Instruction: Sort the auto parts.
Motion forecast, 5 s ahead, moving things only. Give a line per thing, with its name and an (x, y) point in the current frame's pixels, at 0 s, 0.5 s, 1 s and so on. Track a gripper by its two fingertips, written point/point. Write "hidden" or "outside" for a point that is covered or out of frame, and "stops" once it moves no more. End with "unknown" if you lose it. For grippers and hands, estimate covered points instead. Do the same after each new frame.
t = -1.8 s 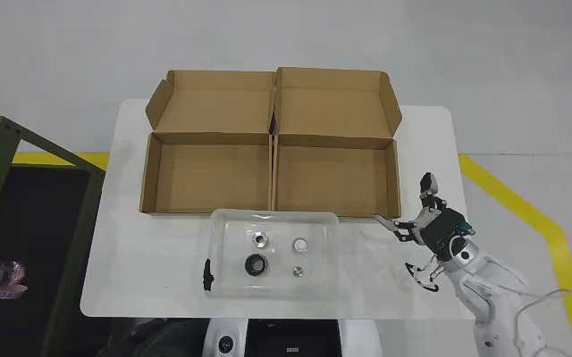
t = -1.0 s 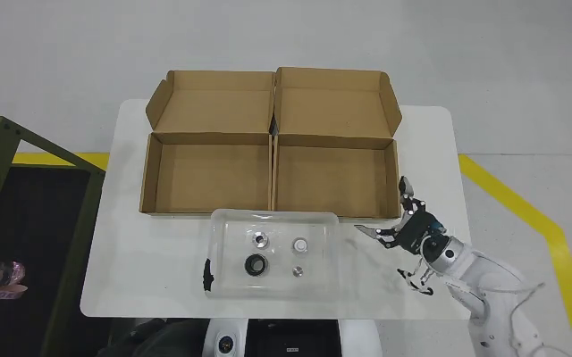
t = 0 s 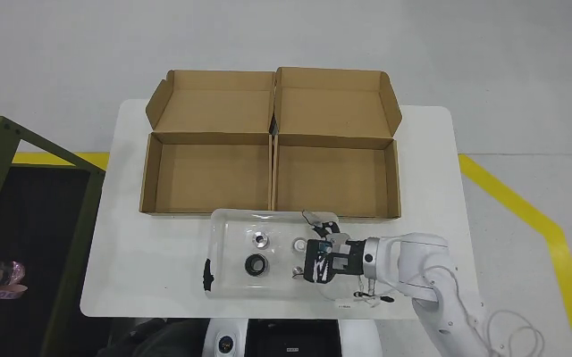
small white bottle: (300, 245) (300, 245) (300, 245) (298, 245) (292, 240) (288, 230) (284, 211) (286, 189) (294, 170) (297, 164) (297, 163)
robot's right gripper: (294, 280)/(303, 214) (294, 287)/(300, 224) (293, 267)/(299, 224) (291, 254)/(293, 237) (280, 252)/(282, 232) (273, 238)/(276, 216) (272, 222)/(277, 200) (278, 196)/(284, 176) (291, 171)/(298, 155) (292, 166)/(299, 153) (290, 163)/(297, 152)

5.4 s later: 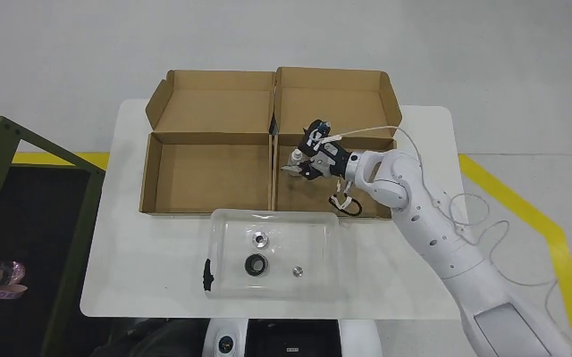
small metal plug: (298, 271) (298, 271) hidden hidden hidden hidden (298, 271) (297, 270) hidden (282, 231) (284, 214)
robot's right gripper: (282, 171)/(304, 133) (283, 201)/(308, 142) (281, 260)/(298, 194) (294, 281)/(305, 217) (294, 287)/(301, 225) (297, 290)/(301, 230) (294, 285)/(296, 244) (289, 271)/(289, 265) (279, 248)/(280, 243) (279, 234)/(279, 228) (281, 215)/(283, 208)

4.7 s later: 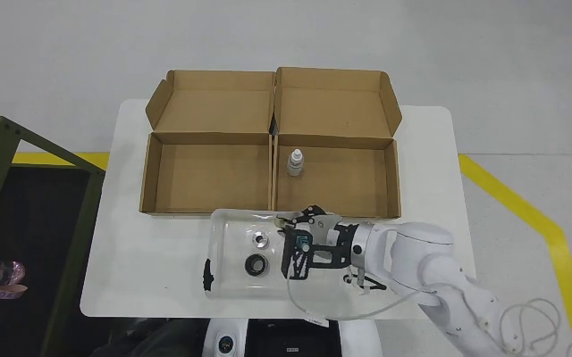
small metal plug: (282, 223) (285, 208) (290, 203) (301, 183) hidden hidden hidden hidden (316, 175) stops
robot's right gripper: (280, 225)/(281, 219) (283, 211)/(285, 204) (288, 206)/(290, 199) (298, 185)/(299, 179) (307, 173)/(308, 168) (314, 176)/(316, 171) (311, 180)/(315, 168) (305, 187)/(316, 157) (285, 223)/(293, 184) (265, 253)/(269, 212) (263, 256)/(266, 220)

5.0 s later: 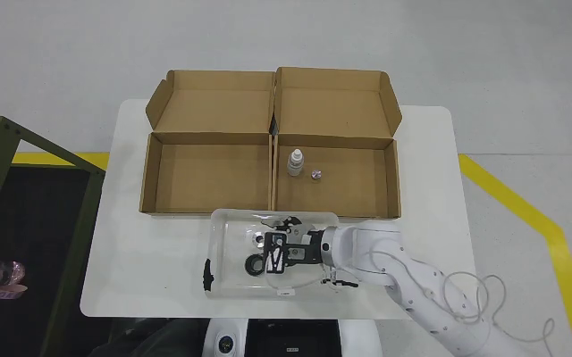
silver metal sleeve: (260, 240) (260, 240) hidden hidden hidden (248, 236) (248, 228) (257, 215) (256, 200) (248, 183) (240, 166)
robot's right gripper: (263, 256)/(266, 220) (264, 251)/(267, 221) (260, 252)/(262, 223) (255, 251)/(257, 224) (248, 248)/(249, 232) (241, 244)/(242, 226) (242, 237)/(243, 217) (248, 224)/(251, 203) (253, 212)/(257, 191) (238, 196)/(243, 177) (230, 174)/(235, 158)

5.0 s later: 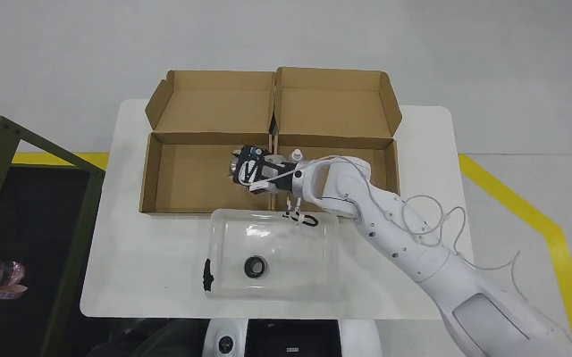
robot's right gripper: (230, 174)/(235, 158) (232, 166)/(237, 152) (237, 168)/(242, 154) (237, 170)/(244, 150) (222, 172)/(228, 147) (220, 200)/(225, 172) (233, 234)/(238, 202) (241, 273)/(243, 239) (249, 282)/(249, 250) (253, 284)/(253, 243) (247, 281)/(247, 243)

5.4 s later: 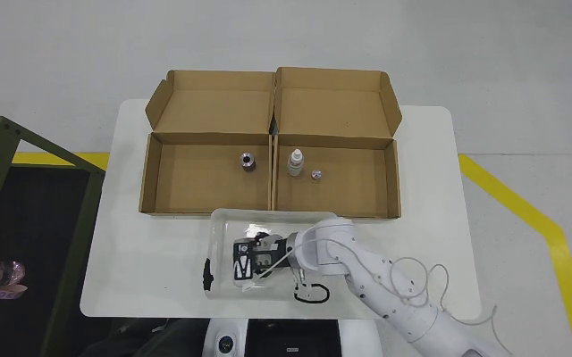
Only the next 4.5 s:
black ring bearing: hidden (239, 244) (239, 237) (240, 223) (241, 202) (239, 182) (238, 180) hidden hidden hidden
robot's right gripper: (240, 269)/(239, 243) (233, 263)/(233, 235) (234, 250)/(235, 220) (233, 239)/(235, 208) (234, 218)/(237, 186) (231, 196)/(235, 167) (230, 190)/(234, 165) (234, 191)/(239, 168) (236, 192)/(240, 170) (235, 193)/(239, 163)

